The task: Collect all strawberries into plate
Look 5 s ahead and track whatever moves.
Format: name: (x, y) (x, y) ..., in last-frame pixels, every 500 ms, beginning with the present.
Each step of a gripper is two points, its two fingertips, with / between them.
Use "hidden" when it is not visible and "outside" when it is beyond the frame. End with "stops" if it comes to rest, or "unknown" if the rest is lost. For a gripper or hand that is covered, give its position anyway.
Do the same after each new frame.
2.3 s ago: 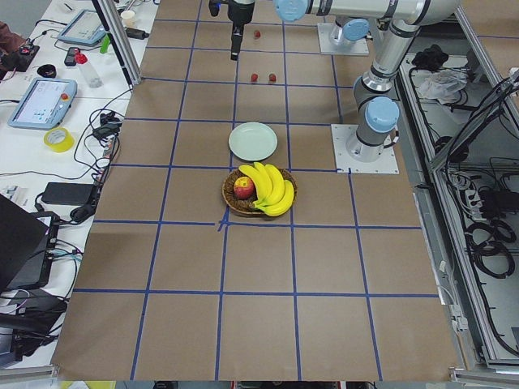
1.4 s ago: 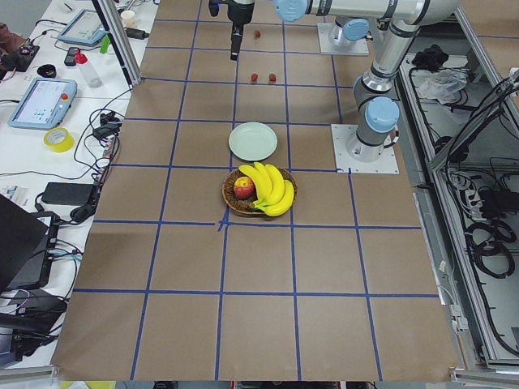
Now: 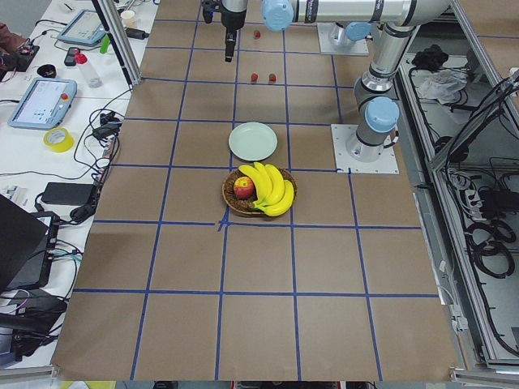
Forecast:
red strawberry: (254, 78) (254, 78) (254, 78) (254, 78) (253, 79) (254, 86) (256, 92) (258, 97) stops
robot's left gripper: (228, 62)/(230, 44) (228, 58)/(230, 41) (230, 56)/(232, 40) (231, 56)/(233, 40) (231, 56)/(233, 40) (230, 56)/(233, 40) (230, 56)/(233, 41) (230, 57)/(233, 41) (231, 58)/(233, 42) (235, 69)/(236, 53) (240, 86)/(239, 71)
robot's right gripper: outside (234, 45)/(236, 35) (248, 77)/(249, 67) (253, 82)/(254, 74) (252, 81)/(253, 77) (253, 90)/(254, 86) (255, 96)/(256, 93) (252, 92)/(254, 83) (245, 60)/(246, 50) (256, 53)/(257, 43) (271, 76)/(272, 66)

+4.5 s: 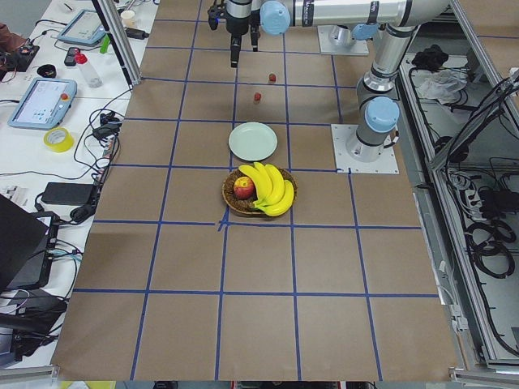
red strawberry: (258, 97) (258, 97) (258, 97) (258, 97) hidden hidden hidden (257, 96) (249, 98) (239, 100) (240, 117)
robot's left gripper: (234, 68)/(235, 52) (240, 86)/(239, 71) (245, 95)/(244, 80) (252, 98)/(250, 83) (259, 106)/(256, 92) (257, 105)/(254, 92) (259, 102)/(257, 95) (258, 100)/(257, 95) (252, 98)/(251, 93) (239, 104)/(238, 99) (238, 122)/(238, 116)
robot's right gripper: (255, 53)/(256, 42) (270, 75)/(271, 65) (271, 82)/(272, 74) (269, 79)/(269, 76) (260, 67)/(260, 64) (259, 67)/(260, 64) (259, 67)/(260, 64) (258, 67)/(258, 64) (258, 68)/(258, 64) (257, 72)/(258, 69) (256, 86)/(257, 83)

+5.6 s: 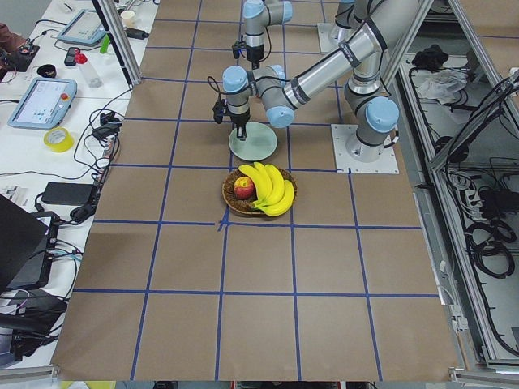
red strawberry: hidden hidden hidden (261, 96) (261, 96) (261, 96) (258, 98) (252, 102) (246, 105) (244, 122) (245, 135)
robot's left gripper: (243, 140)/(244, 133) (243, 142)/(244, 132) (243, 130)/(245, 113) (251, 106)/(252, 91) (258, 100)/(257, 86) (260, 101)/(259, 90) (262, 102)/(262, 92) (261, 99)/(261, 94) (250, 102)/(250, 98) (243, 125)/(244, 120) (249, 144)/(249, 138)
robot's right gripper: (256, 89)/(257, 81) (247, 52)/(247, 42) (247, 31)/(246, 20) (257, 34)/(256, 25) (259, 41)/(258, 33) (257, 38)/(257, 34) (253, 34)/(253, 31) (249, 38)/(249, 34) (250, 52)/(251, 49) (254, 82)/(255, 79) (256, 95)/(258, 91)

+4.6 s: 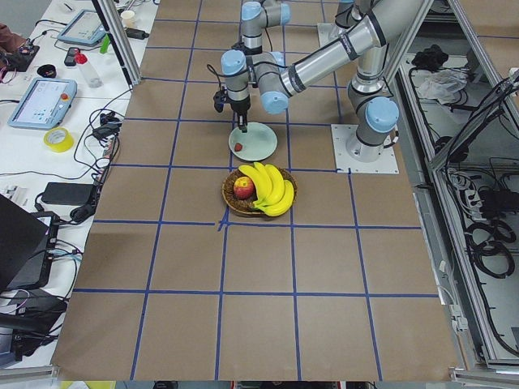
red strawberry: (244, 129) (245, 137) (246, 146) stops
red strawberry: hidden hidden (256, 94) (256, 94) (256, 94) (256, 95) (256, 95) (256, 96) (250, 104) (244, 112) (240, 119)
robot's left gripper: (245, 132)/(245, 126) (249, 145)/(249, 139) (249, 146)/(249, 132) (248, 121)/(249, 105) (254, 100)/(252, 86) (257, 101)/(256, 88) (257, 101)/(257, 91) (257, 100)/(257, 94) (252, 97)/(252, 92) (242, 107)/(242, 102) (241, 125)/(242, 120)
robot's right gripper: (255, 88)/(256, 85) (255, 94)/(257, 89) (248, 66)/(251, 56) (248, 22)/(249, 10) outside outside outside stops

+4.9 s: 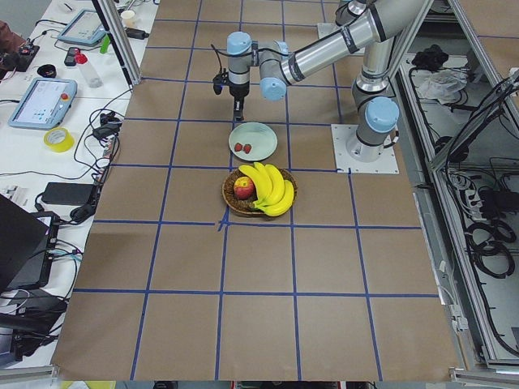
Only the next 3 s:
red strawberry: (239, 118) (244, 125) (249, 132) (251, 136) stops
robot's left gripper: (239, 121)/(240, 116) (249, 137)/(250, 131) (248, 136)/(249, 126) (244, 105)/(247, 89) (246, 73)/(250, 57) (236, 66)/(241, 51) (235, 65)/(240, 50)

